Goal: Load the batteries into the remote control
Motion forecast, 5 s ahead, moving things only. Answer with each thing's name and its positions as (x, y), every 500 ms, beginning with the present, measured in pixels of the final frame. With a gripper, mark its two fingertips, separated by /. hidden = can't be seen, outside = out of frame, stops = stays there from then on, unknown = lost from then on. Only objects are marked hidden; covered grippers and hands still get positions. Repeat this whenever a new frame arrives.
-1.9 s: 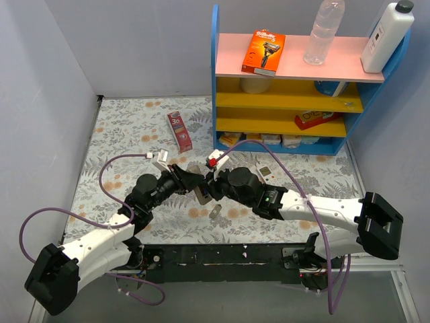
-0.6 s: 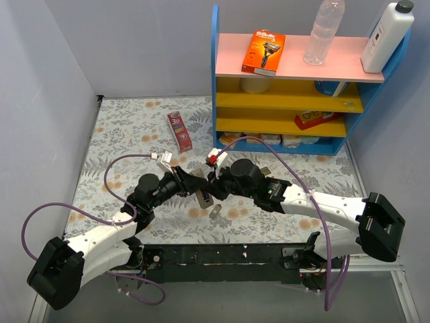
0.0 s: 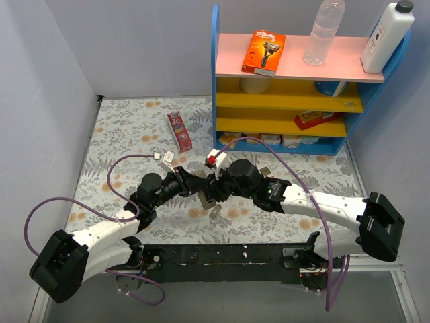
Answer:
grey remote control: (204, 190) (206, 190) (208, 191) (209, 191) (210, 190) (209, 186) (209, 180) (210, 176) stops
blue-purple battery: (208, 196) hidden hidden hidden (212, 195) (211, 190) (211, 184) hidden hidden hidden hidden
robot's left gripper: (207, 181)/(209, 180) (207, 179)/(210, 179) (210, 181)/(212, 181) (211, 180)/(213, 180) (213, 180)/(215, 179) (212, 179)/(214, 179) (209, 171)/(211, 170) (210, 167)/(212, 165) (209, 165)/(211, 164) (203, 164)/(209, 161) (205, 163)/(207, 162)
robot's right gripper: (204, 190)/(207, 185) (202, 194)/(210, 182) (202, 193)/(212, 177) (204, 193)/(211, 173) (214, 191)/(214, 181) (213, 193)/(215, 175) (208, 190)/(222, 173) (205, 193)/(220, 178) (207, 189)/(216, 181) stops

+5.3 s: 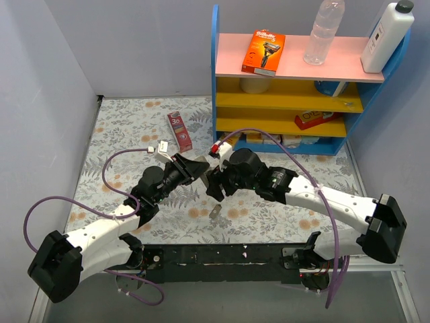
grey remote control: (208, 175) (209, 180) (210, 183) (211, 184) (211, 185) (212, 185) (212, 184) (211, 184) (210, 184) (208, 184) (203, 185)
robot's left gripper: (205, 164)/(207, 162) (206, 167)/(208, 166) (210, 173)/(213, 172) (212, 172)/(214, 172) (212, 173)/(215, 172) (212, 172)/(215, 172) (212, 172)/(215, 171) (211, 172)/(214, 171) (211, 171)/(213, 171) (208, 172)/(210, 172) (203, 170)/(205, 170)
robot's right gripper: (206, 192)/(218, 180) (215, 184)/(222, 167) (213, 178)/(214, 174) (212, 181)/(212, 178) (213, 184)/(214, 179) (213, 185)/(214, 178) (212, 186)/(213, 178) (212, 181)/(212, 180) (210, 182)/(210, 182) (207, 195)/(207, 195) (205, 191)/(205, 190)

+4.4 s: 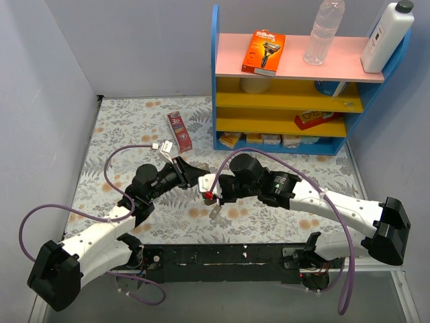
grey remote control: (208, 184) (204, 185) (200, 186) (196, 187) (195, 187) (194, 188) (192, 189) (183, 192) (171, 191) (164, 191) (163, 191)
blue-purple battery: hidden hidden hidden (200, 192) hidden hidden (195, 194) (187, 195) (176, 194) (169, 194) (168, 193)
robot's left gripper: (208, 172)/(210, 172) (204, 170)/(206, 170) (199, 172)/(202, 172) (194, 175)/(197, 175) (193, 176)/(196, 176) (193, 175)/(196, 175) (189, 178)/(192, 177) (182, 181)/(185, 180) (165, 180)/(169, 178) (155, 180)/(159, 178) (154, 181)/(158, 179)
robot's right gripper: (208, 195)/(208, 195) (206, 192)/(206, 191) (203, 193)/(204, 190) (201, 188)/(208, 179) (197, 190)/(206, 182) (195, 191)/(202, 184) (198, 190)/(198, 190) (193, 190)/(200, 181) (189, 179)/(194, 169) (181, 184)/(183, 173) (183, 182)/(183, 181)

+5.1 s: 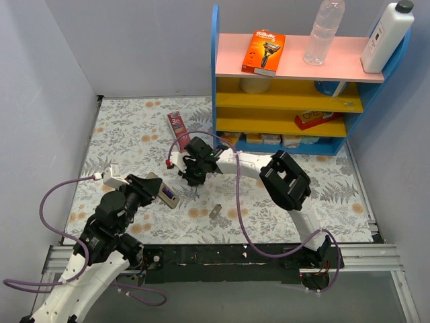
grey remote control: (163, 190) (181, 189) (196, 187) (199, 187) (201, 186) (204, 186) (209, 182) (211, 181) stops
blue-purple battery: (168, 193) (185, 192) (199, 191) (202, 191) (205, 190) (208, 190) (212, 185) (213, 184) (214, 185) (215, 186) hidden
robot's left gripper: (156, 180)/(160, 178) (179, 178)/(183, 177) (192, 175)/(195, 174) (196, 175)/(199, 174) (199, 175)/(201, 175) (201, 175)/(204, 175) (206, 171)/(208, 171) (210, 169)/(212, 169) stops
robot's right gripper: (191, 183)/(191, 183) (238, 193)/(239, 192) (247, 203)/(252, 198) (248, 204)/(252, 200) (249, 202)/(249, 202) (231, 192)/(232, 191) (220, 195)/(221, 195) stops

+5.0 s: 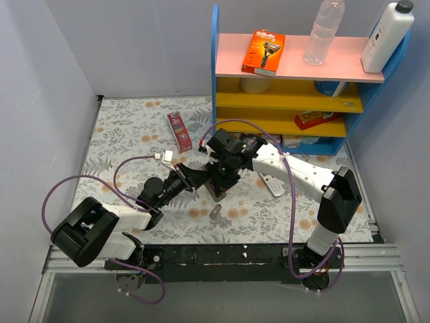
grey remote control: (213, 184) (214, 186) (215, 188) (216, 189) (217, 190) (217, 190) (216, 190) (214, 189) (213, 188) (207, 191) (193, 195)
blue-purple battery: hidden hidden hidden hidden (221, 195) (221, 196) (220, 196) (219, 195) hidden (211, 196) (197, 198)
blue-purple battery: hidden hidden hidden hidden (219, 196) (219, 196) (218, 196) (217, 195) (215, 195) (209, 197) (195, 199)
robot's left gripper: (211, 172)/(212, 172) (211, 175)/(213, 174) (211, 177)/(212, 176) (217, 177)/(219, 176) (218, 180)/(219, 178) (218, 179)/(219, 178) (218, 179)/(219, 177) (216, 178)/(218, 176) (215, 178)/(217, 176) (209, 177)/(212, 176) (188, 183)/(191, 181)
robot's right gripper: (217, 194)/(218, 194) (215, 195)/(221, 191) (216, 190)/(224, 181) (224, 197)/(224, 186) (223, 197)/(222, 191) (222, 200)/(221, 196) (220, 200)/(220, 197) (218, 197)/(218, 196) (211, 189)/(211, 189) (208, 196)/(211, 182) (219, 201)/(229, 188)

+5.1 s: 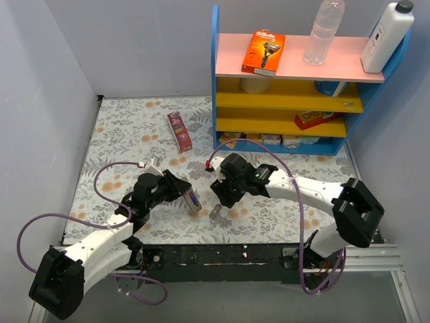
grey remote control: (189, 196) (189, 198) (190, 199) (193, 200) (200, 196) (210, 184) (212, 179) stops
blue-purple battery: (193, 199) (194, 201) (194, 202) (197, 203) (201, 203) hidden hidden hidden (213, 180) stops
blue-purple battery: (191, 200) (192, 202) (192, 203) (195, 204) (199, 205) hidden hidden hidden (211, 181) stops
grey battery cover: (215, 211) (215, 211) (215, 211) (218, 201) (221, 179) (219, 164) (216, 166) (214, 167) (214, 169) stops
robot's left gripper: (186, 185)/(190, 184) (186, 188)/(190, 186) (187, 190)/(190, 188) (189, 190)/(192, 188) (200, 186)/(202, 184) (209, 173)/(211, 169) stops
robot's right gripper: (222, 203)/(229, 194) (221, 205)/(226, 199) (219, 207)/(222, 202) (222, 201)/(222, 201) (230, 163)/(230, 163) (224, 155)/(224, 155) (219, 159)/(219, 159) (218, 159)/(218, 159) (218, 161)/(218, 161) (216, 163)/(216, 163) (214, 165)/(214, 165)

